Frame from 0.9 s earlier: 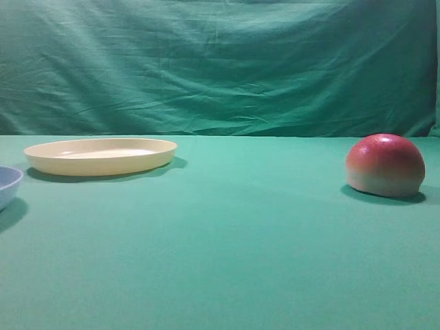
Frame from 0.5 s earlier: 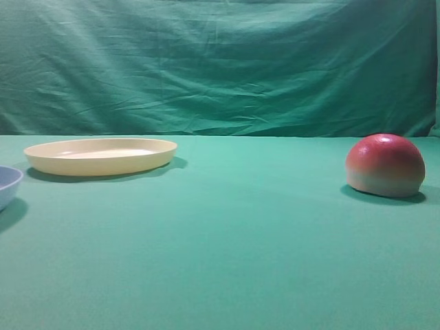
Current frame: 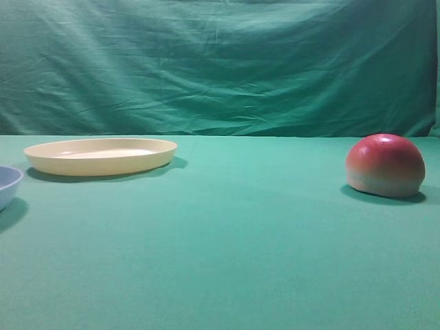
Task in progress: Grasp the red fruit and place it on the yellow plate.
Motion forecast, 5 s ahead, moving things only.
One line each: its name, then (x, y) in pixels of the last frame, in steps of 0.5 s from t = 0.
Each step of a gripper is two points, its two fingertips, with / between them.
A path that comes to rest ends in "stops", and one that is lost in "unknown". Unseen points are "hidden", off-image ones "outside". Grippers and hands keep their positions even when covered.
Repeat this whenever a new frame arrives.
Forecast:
red fruit: (385, 166) (385, 166) (385, 166) (385, 166) (385, 166) (385, 166) (385, 166) (385, 166) (389, 165) (339, 92) (197, 32)
black robot gripper: outside outside outside outside outside outside (380, 87)/(431, 93) (361, 129)/(426, 130) (351, 173)/(423, 162) (307, 108)/(365, 93) (168, 41)/(220, 33)

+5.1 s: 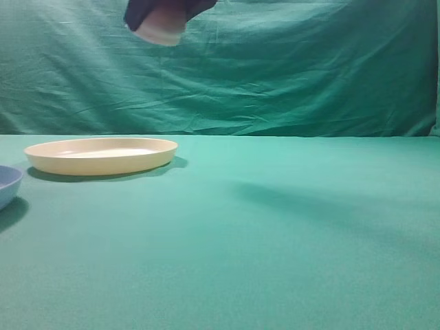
red fruit: (160, 21) (113, 103) (111, 119) (110, 134) (109, 142) stops
black robot gripper: (131, 28)/(183, 23) (87, 113)/(136, 102) outside outside outside outside outside outside outside outside outside

